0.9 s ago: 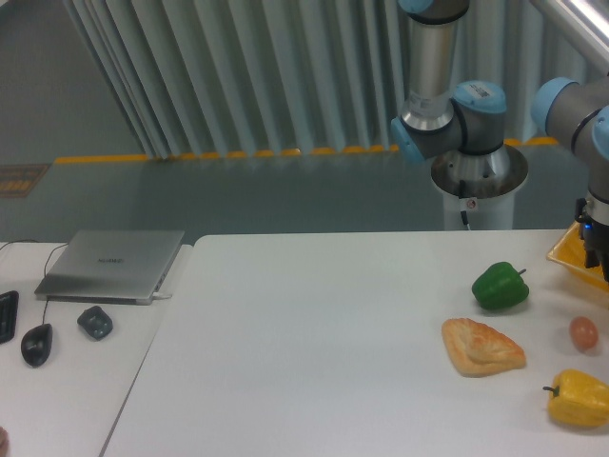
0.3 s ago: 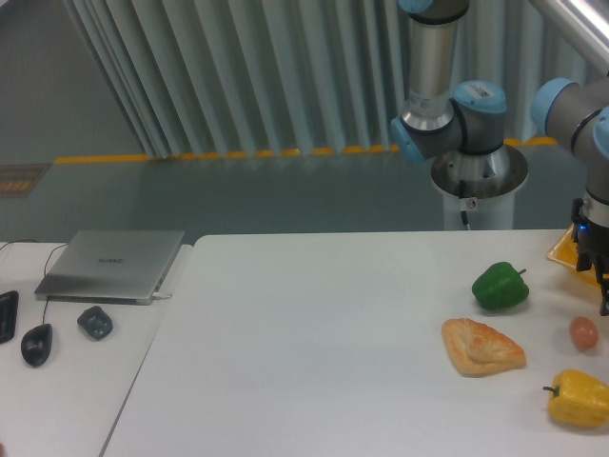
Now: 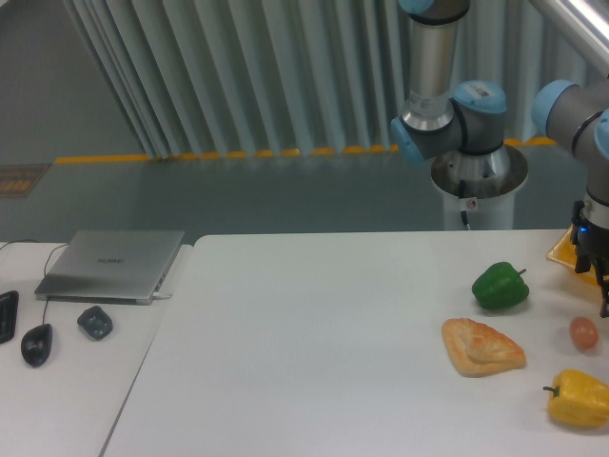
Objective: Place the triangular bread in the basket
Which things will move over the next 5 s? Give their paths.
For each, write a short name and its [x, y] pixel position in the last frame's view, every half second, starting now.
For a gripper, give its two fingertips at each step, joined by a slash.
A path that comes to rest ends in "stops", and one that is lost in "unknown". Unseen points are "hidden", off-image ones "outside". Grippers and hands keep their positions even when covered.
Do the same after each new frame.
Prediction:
triangular bread: [481, 348] [481, 348] [481, 348] [481, 348] [481, 348] [481, 348] [481, 348] [483, 348] [509, 332] [577, 289] hidden
gripper: [607, 312]/[583, 272] [596, 314]/[561, 277] [557, 324]/[516, 289] [491, 342]/[459, 305] [490, 354]/[462, 316] [492, 357]/[466, 321] [485, 357]/[467, 332] [477, 345]/[476, 344] [499, 330]/[498, 329] [575, 283]/[573, 281] outside

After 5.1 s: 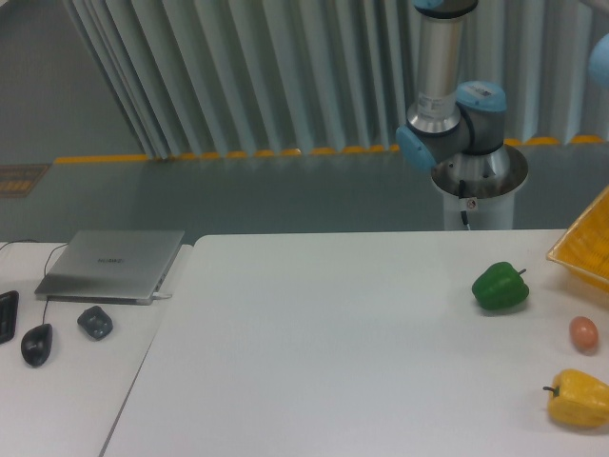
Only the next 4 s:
gripper: outside outside outside outside outside outside outside/[593, 244] [601, 290]/[580, 249] [586, 299]/[566, 258]

